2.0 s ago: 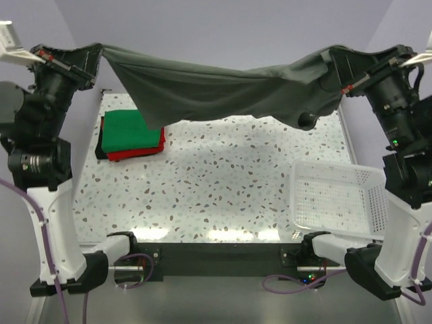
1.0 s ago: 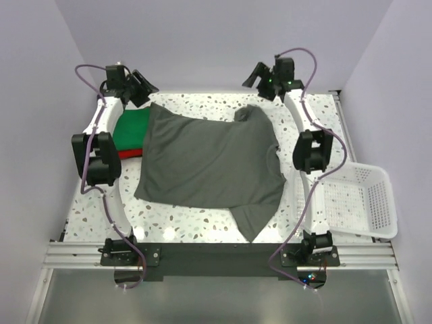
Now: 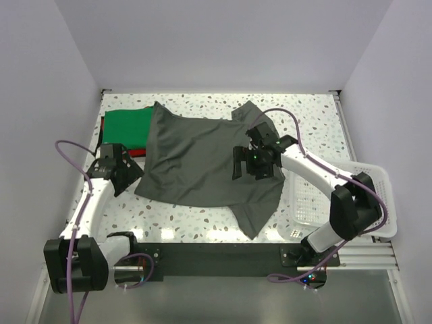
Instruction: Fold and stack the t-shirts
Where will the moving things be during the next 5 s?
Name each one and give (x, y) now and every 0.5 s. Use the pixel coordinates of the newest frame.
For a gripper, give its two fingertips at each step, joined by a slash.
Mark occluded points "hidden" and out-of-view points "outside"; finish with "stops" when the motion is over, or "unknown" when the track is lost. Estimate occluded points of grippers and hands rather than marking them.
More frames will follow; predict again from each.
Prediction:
dark grey t-shirt: (215, 163) (215, 163) (215, 163) (215, 163) (215, 163) (215, 166) (213, 172) (215, 181) (216, 181) (218, 177) (218, 174)
robot's left gripper: (125, 188)/(140, 175) (131, 203)/(142, 193) (138, 194)/(139, 192) (141, 189)/(141, 189) (140, 190)/(140, 190) (137, 190)/(137, 190) (127, 190)/(127, 190) (126, 204)/(126, 204) (133, 196)/(133, 196) (140, 172)/(140, 172) (143, 166)/(143, 166)
robot's right gripper: (234, 177)/(255, 177) (238, 180)/(261, 181) (237, 207)/(257, 203) (247, 236)/(261, 233) (255, 235)/(258, 235) (259, 239)/(259, 239) (264, 242)/(264, 242) (274, 251)/(274, 251) (272, 237)/(273, 237) (269, 208)/(269, 208) (272, 189)/(272, 189)

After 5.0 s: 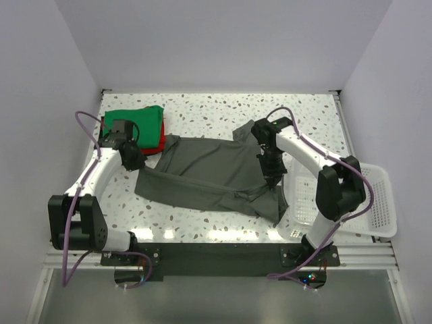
dark grey t-shirt: (218, 174) (218, 174) (218, 174) (216, 175) (212, 177) stops
robot's left gripper: (143, 166)/(143, 166) (136, 168)/(152, 159) (149, 186)/(159, 178) (153, 193)/(162, 184) (139, 195)/(148, 185) (135, 193)/(145, 184) (135, 195)/(145, 186) (134, 194)/(144, 185) (133, 185)/(145, 175) (156, 186)/(168, 178) (158, 190)/(171, 182)
robot's right gripper: (272, 189)/(272, 189) (260, 179)/(277, 176) (257, 189)/(274, 187) (256, 194)/(273, 193) (255, 221)/(270, 218) (258, 226)/(268, 224) (266, 226)/(268, 226) (273, 230)/(277, 229) (256, 216)/(270, 213) (237, 202)/(246, 201) (236, 204)/(241, 203)

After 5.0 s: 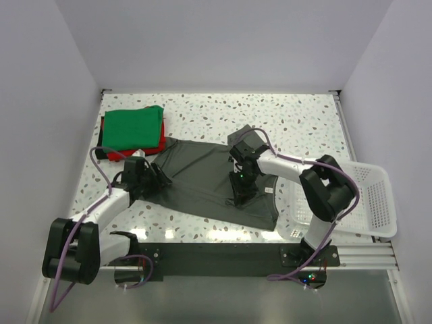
dark grey t-shirt: (211, 180) (213, 180) (214, 179) (214, 179) (214, 179) (214, 179) (214, 179) (214, 179) (213, 180) (214, 181) (217, 187)
robot's left gripper: (158, 190)/(171, 182) (158, 190)/(170, 183) (156, 193)/(168, 185) (156, 193)/(168, 185) (156, 193)/(168, 185) (156, 193)/(168, 185) (156, 194)/(168, 185) (156, 193)/(168, 185) (152, 197)/(166, 188) (155, 195)/(168, 187) (161, 202)/(173, 193)
robot's right gripper: (236, 204)/(241, 203) (237, 197)/(237, 197) (234, 189)/(235, 189) (230, 184)/(234, 183) (233, 190)/(243, 188) (232, 189)/(235, 189) (229, 182)/(229, 182) (219, 177)/(232, 175) (235, 189)/(252, 186) (240, 207)/(256, 205) (251, 222)/(269, 223)

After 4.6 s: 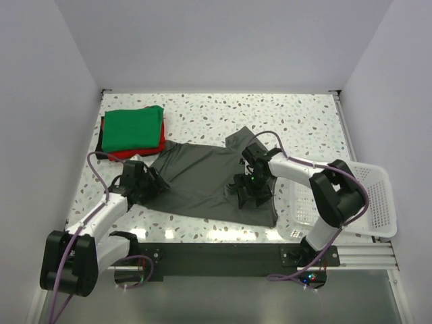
dark grey t-shirt: (214, 181) (218, 188) (222, 195) stops
robot's left gripper: (156, 195)/(169, 187) (163, 204)/(175, 195) (160, 181)/(173, 173) (164, 170)/(174, 168) (166, 171)/(175, 170) (168, 174)/(168, 174) (160, 175)/(160, 175) (153, 175)/(153, 175) (146, 174)/(147, 174) (140, 168)/(152, 166) (163, 185)/(174, 181)
robot's right gripper: (240, 207)/(256, 205) (253, 225)/(272, 225) (244, 199)/(262, 198) (243, 205)/(260, 204) (243, 208)/(261, 206) (247, 215)/(264, 213) (249, 217)/(266, 214) (251, 221)/(269, 218) (252, 222)/(270, 219) (250, 219)/(268, 216) (243, 187)/(261, 184)

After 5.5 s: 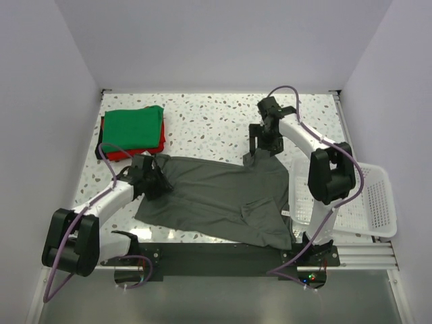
dark grey t-shirt: (219, 198) (220, 202) (220, 203) (220, 203) (220, 203) (220, 203) (220, 202) (217, 195) (217, 180) (217, 183) (216, 189)
robot's left gripper: (162, 195)/(172, 189) (156, 208)/(167, 201) (152, 185)/(166, 175) (140, 181)/(154, 171) (140, 171)/(148, 167) (144, 169)/(147, 167) (145, 167)/(145, 167) (142, 158)/(142, 158) (145, 152)/(145, 152) (144, 161)/(144, 161) (139, 172)/(139, 172)
robot's right gripper: (253, 155)/(270, 155) (254, 139)/(269, 141) (249, 141)/(260, 142) (249, 144)/(255, 144) (251, 145)/(252, 145) (252, 145)/(252, 145) (252, 147)/(252, 147) (251, 128)/(251, 128) (252, 116)/(252, 116) (263, 129)/(263, 129) (271, 156)/(271, 156)

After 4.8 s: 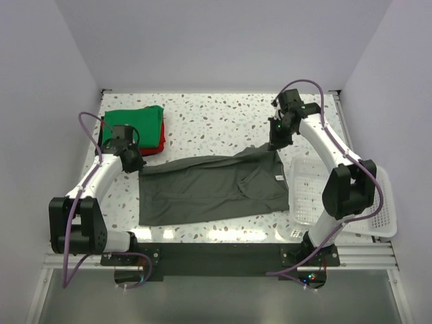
robot's left gripper: (141, 168)/(141, 168) (138, 177)/(138, 177) (137, 186)/(139, 185) (141, 182)/(147, 178) (152, 181)/(158, 177) (155, 181)/(160, 178) (155, 182)/(159, 179) (154, 186)/(159, 183) stops
robot's right gripper: (270, 150)/(270, 150) (275, 166)/(275, 166) (277, 180)/(277, 180) (265, 180)/(275, 180) (246, 182)/(254, 182) (240, 186)/(248, 186) (239, 197)/(247, 196) (239, 193)/(249, 192) (241, 178)/(252, 177) (238, 184)/(248, 182) (235, 195)/(244, 194)

